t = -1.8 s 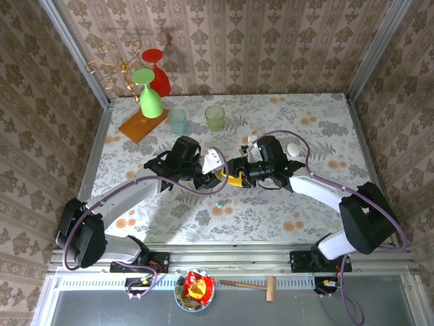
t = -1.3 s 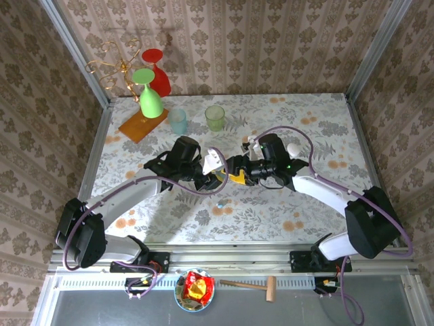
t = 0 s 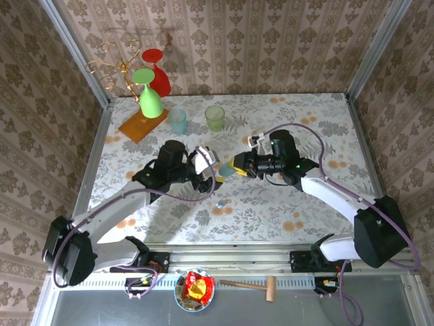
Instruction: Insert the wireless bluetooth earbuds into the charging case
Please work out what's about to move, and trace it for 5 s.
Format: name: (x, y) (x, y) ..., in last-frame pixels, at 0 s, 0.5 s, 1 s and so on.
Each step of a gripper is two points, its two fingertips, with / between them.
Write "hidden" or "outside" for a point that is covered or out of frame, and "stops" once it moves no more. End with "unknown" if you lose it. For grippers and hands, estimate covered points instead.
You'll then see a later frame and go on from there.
light blue charging case: (227, 170) (224, 145) (223, 142) (222, 140) (222, 140) (222, 140) (222, 140) (222, 141) (219, 140) stops
robot's left gripper: (215, 160)/(223, 179) (211, 142)/(223, 160) (216, 132)/(225, 148) (221, 134)/(227, 149) (222, 137)/(226, 148) (222, 136)/(226, 148) (223, 138)/(226, 147) (221, 138)/(224, 146) (219, 139)/(221, 147) (217, 141)/(219, 148) (219, 144)/(221, 151)
robot's right gripper: (230, 165)/(232, 167) (230, 141)/(230, 144) (229, 136)/(229, 139) (229, 136)/(228, 140) (228, 136)/(228, 140) (228, 136)/(228, 140) (228, 136)/(228, 140) (228, 136)/(230, 147) (226, 149)/(235, 153) (228, 150)/(237, 149) (225, 150)/(235, 148)

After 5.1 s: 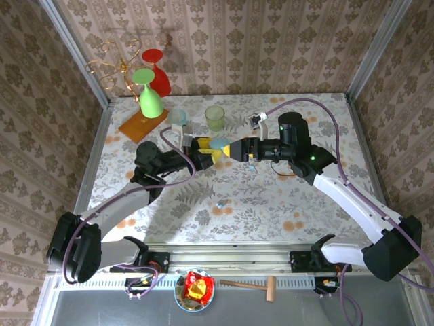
light blue charging case: (219, 143) (220, 149) stops
robot's left gripper: (219, 145)/(221, 151) (221, 149)/(222, 156) (221, 152)/(222, 159) stops
robot's right gripper: (225, 149)/(235, 148) (224, 144)/(235, 143) (224, 150)/(235, 143) (224, 157)/(233, 148) (225, 151)/(235, 145) (225, 142)/(237, 137) (227, 138)/(240, 134) (229, 143)/(241, 135) (222, 160)/(232, 145) (223, 155)/(234, 144) (226, 144)/(237, 134)

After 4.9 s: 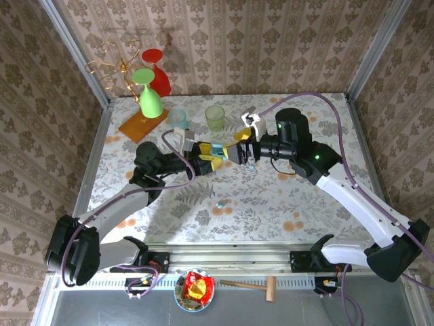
light blue charging case: (220, 151) (221, 150) (222, 149) (224, 149) (223, 151) (222, 151) (222, 151) (222, 151) (221, 148) (218, 143) (216, 143)
robot's left gripper: (221, 152)/(221, 159) (221, 153)/(221, 160) (221, 152)/(221, 164) (222, 150)/(222, 168) (223, 153)/(223, 166) (222, 153)/(223, 165) (222, 154)/(222, 164) (222, 155)/(222, 163) (221, 151)/(221, 160) (217, 147)/(218, 155) (215, 147)/(217, 155)
robot's right gripper: (225, 147)/(235, 137) (226, 144)/(229, 142) (229, 145)/(229, 145) (230, 143)/(230, 143) (230, 144)/(230, 144) (229, 145)/(229, 145) (229, 145)/(229, 145) (228, 146)/(230, 143) (230, 153)/(242, 137) (265, 140)/(280, 139) (248, 170)/(260, 171)

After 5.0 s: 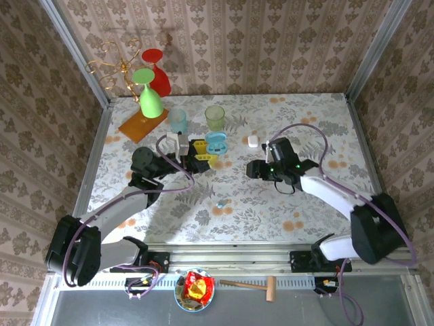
robot's right gripper: (249, 170)/(261, 171) (247, 170)/(257, 172) (243, 158)/(254, 159) (245, 163)/(254, 163) (246, 166)/(256, 166) (240, 161)/(250, 160) (243, 166)/(252, 165) (249, 167)/(259, 166) (248, 165)/(255, 163) stops

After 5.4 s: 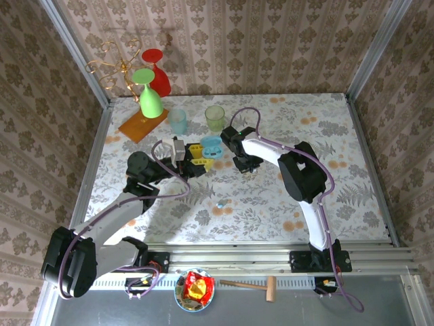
light blue charging case: (212, 147) (212, 147) (213, 146) (216, 146) (219, 146) (219, 147) (219, 149) (218, 149) (218, 149) (212, 145) (204, 142)
light blue earbud: (252, 170) hidden (258, 169) (258, 165) (241, 157) (227, 152) (222, 150) (221, 151) (220, 153) (215, 149) (208, 146)
robot's left gripper: (211, 151)/(213, 159) (211, 151)/(213, 159) (212, 150)/(214, 158) (214, 150)/(216, 157) (217, 148)/(219, 155) (218, 151)/(220, 159) (218, 152)/(219, 160) (217, 152)/(218, 160) (217, 153)/(219, 160) (215, 150)/(217, 158) (202, 145)/(204, 152)
robot's right gripper: (251, 168)/(254, 167) (259, 162)/(262, 162) (257, 166)/(260, 167) (257, 162)/(260, 164) (243, 153)/(245, 153) (225, 149)/(228, 148) (224, 150)/(227, 150) (224, 150)/(226, 150) (221, 151)/(227, 150) (229, 152)/(240, 149) (237, 186)/(249, 185)

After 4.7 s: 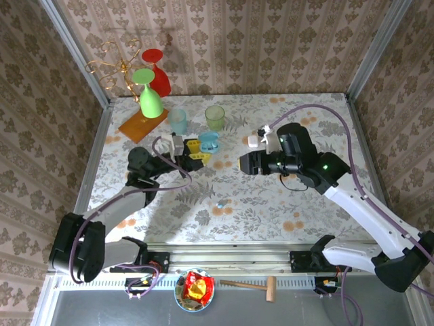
light blue charging case: (209, 143) (201, 142) (201, 144) (201, 144) (201, 144) (201, 144) (200, 144) (200, 144) (199, 141) (206, 146) (216, 153)
robot's left gripper: (208, 146)/(210, 153) (200, 145)/(203, 153) (199, 147)/(202, 155) (199, 147)/(202, 155) (199, 147)/(202, 155) (199, 147)/(202, 155) (199, 147)/(202, 155) (199, 147)/(201, 154) (198, 144)/(202, 152) (204, 149)/(208, 156) (214, 155)/(217, 163)
robot's right gripper: (239, 162)/(251, 160) (226, 198)/(237, 199) (215, 208)/(223, 210) (213, 204)/(220, 206) (217, 200)/(225, 202) (218, 197)/(222, 199) (217, 197)/(222, 199) (219, 197)/(221, 198) (231, 177)/(234, 177) (225, 150)/(228, 150) (216, 154)/(220, 153)

